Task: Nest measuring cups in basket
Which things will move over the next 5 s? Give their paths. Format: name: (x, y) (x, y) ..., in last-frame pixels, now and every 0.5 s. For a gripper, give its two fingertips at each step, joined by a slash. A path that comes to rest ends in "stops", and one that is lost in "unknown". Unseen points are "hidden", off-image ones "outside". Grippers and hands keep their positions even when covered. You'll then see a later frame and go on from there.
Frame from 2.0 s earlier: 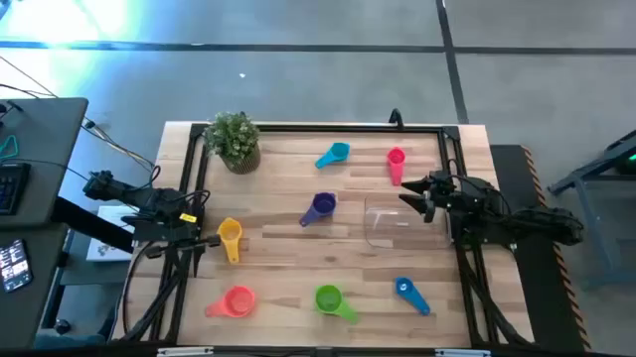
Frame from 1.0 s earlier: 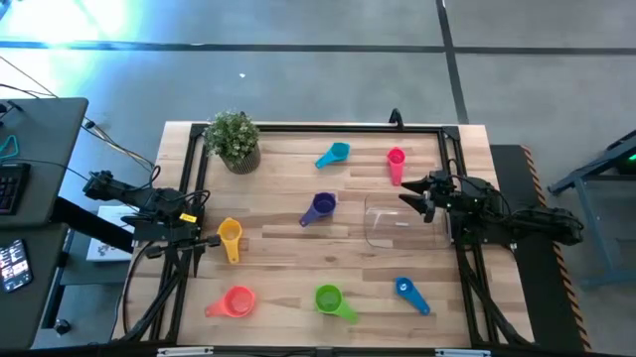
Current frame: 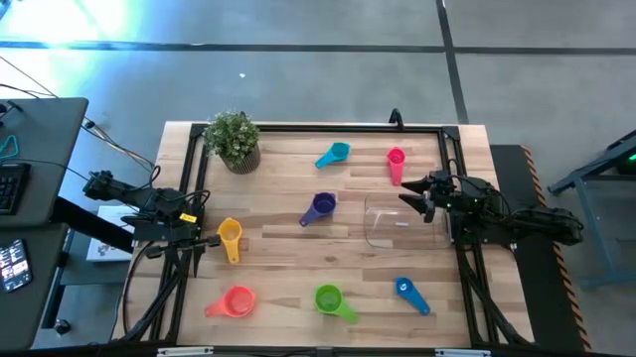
robot's left gripper: (194, 278)/(184, 281) (194, 278)/(184, 281) (210, 271)/(201, 275) (232, 251)/(225, 257) (239, 233)/(234, 239) (244, 222)/(240, 228) (240, 218)/(235, 225) (250, 215)/(247, 223) (274, 223)/(273, 231) (288, 242)/(288, 250) (266, 256)/(270, 262)

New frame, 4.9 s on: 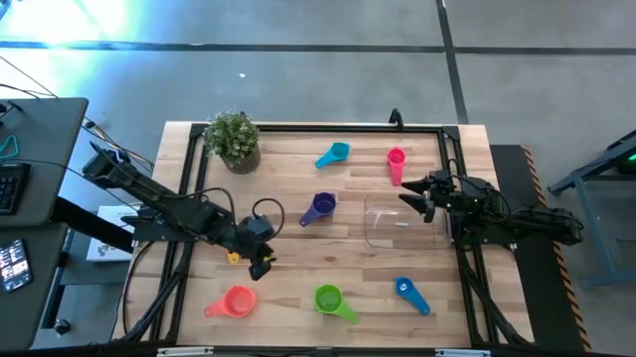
coral red measuring cup: (233, 302) (233, 302) (233, 302) (233, 302) (233, 302) (233, 302) (233, 302) (244, 299) (269, 281) (287, 258) (295, 256)
robot's left gripper: (272, 253)/(275, 259) (249, 275)/(254, 280) (236, 294)/(241, 300) (235, 308)/(240, 318) (239, 310)/(244, 320) (243, 311)/(246, 317) (245, 312)/(246, 313) (253, 305)/(253, 306) (276, 286)/(276, 287) (293, 267)/(293, 267) (299, 263)/(299, 263)

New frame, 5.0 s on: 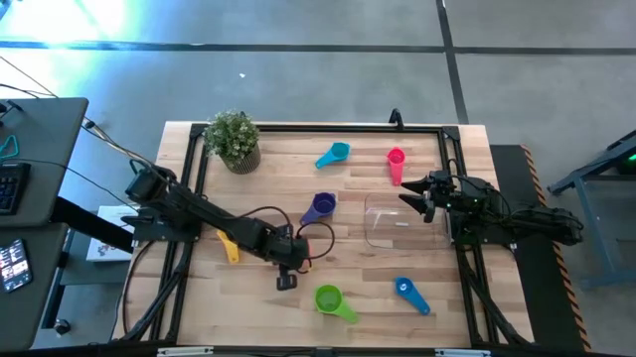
robot's left gripper: (299, 263)/(299, 263) (302, 265)/(302, 266) (304, 264)/(304, 268) (305, 264)/(306, 270) (305, 259)/(305, 265) (293, 239)/(293, 245) (278, 204)/(278, 210) (267, 180)/(268, 186) (266, 177)/(267, 183) (264, 179)/(264, 184) (255, 182)/(256, 186)
robot's right gripper: (399, 195)/(401, 185) (399, 195)/(401, 185) (399, 195)/(401, 185) (399, 195)/(401, 185) (399, 195)/(401, 185) (399, 195)/(401, 185) (400, 190)/(401, 184) (406, 174)/(404, 174) (435, 158)/(424, 155) (397, 172)/(392, 168) (346, 218)/(351, 210)

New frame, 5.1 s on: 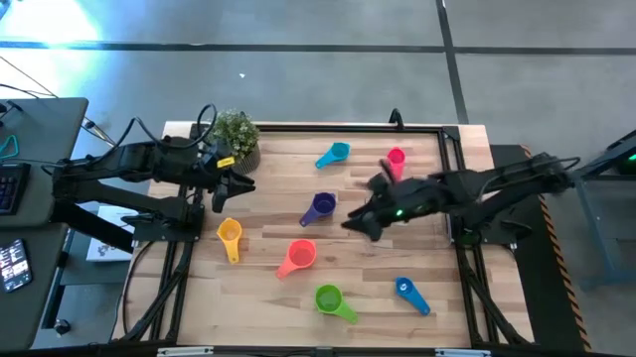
green measuring cup: (334, 302) (334, 302) (334, 302) (334, 302) (334, 302) (334, 302) (335, 302) (335, 302) (332, 294) (325, 282) (318, 271)
robot's left gripper: (254, 182)/(255, 187) (252, 183)/(253, 188) (250, 184)/(252, 189) (250, 185)/(251, 189) (250, 185)/(251, 189) (250, 185)/(251, 189) (250, 185)/(251, 189) (250, 185)/(251, 189) (248, 194)/(249, 199) (248, 211)/(250, 216) (254, 224)/(255, 229)
robot's right gripper: (340, 227)/(347, 218) (325, 264)/(337, 254) (327, 285)/(340, 275) (329, 296)/(341, 287) (329, 296)/(342, 287) (333, 295)/(344, 288) (337, 293)/(343, 289) (341, 291)/(341, 291) (326, 295)/(326, 295) (312, 288)/(312, 288) (318, 261)/(318, 261)

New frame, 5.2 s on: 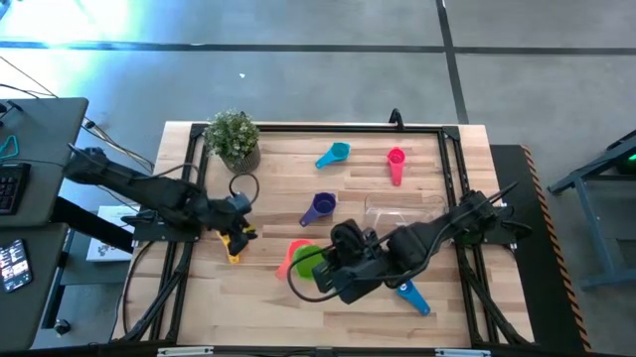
robot's left gripper: (255, 231)/(257, 236) (265, 242)/(268, 246) (273, 249)/(276, 253) (276, 260)/(278, 263) (283, 267)/(285, 271) (286, 269)/(288, 272) (286, 271)/(288, 275) (285, 268)/(288, 272) (291, 273)/(293, 277) (291, 280)/(292, 284) (286, 273)/(286, 278)

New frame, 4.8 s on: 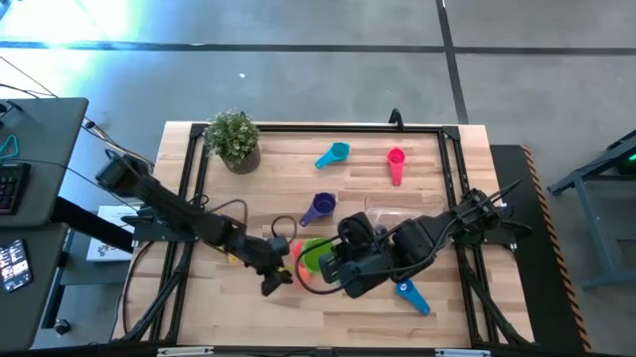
green measuring cup: (321, 260) (313, 256) (303, 253) (289, 241) (295, 236) (307, 241) (307, 256) (304, 260) stops
robot's left gripper: (291, 278)/(292, 283) (269, 261)/(268, 266) (249, 246)/(247, 251) stops
robot's right gripper: (333, 247)/(333, 247) (326, 249)/(326, 249) (315, 251)/(315, 251) (300, 237)/(300, 237) (305, 229)/(305, 229) (323, 234)/(323, 234) (319, 255)/(320, 255) (315, 255)/(315, 255) (314, 258)/(314, 258) stops

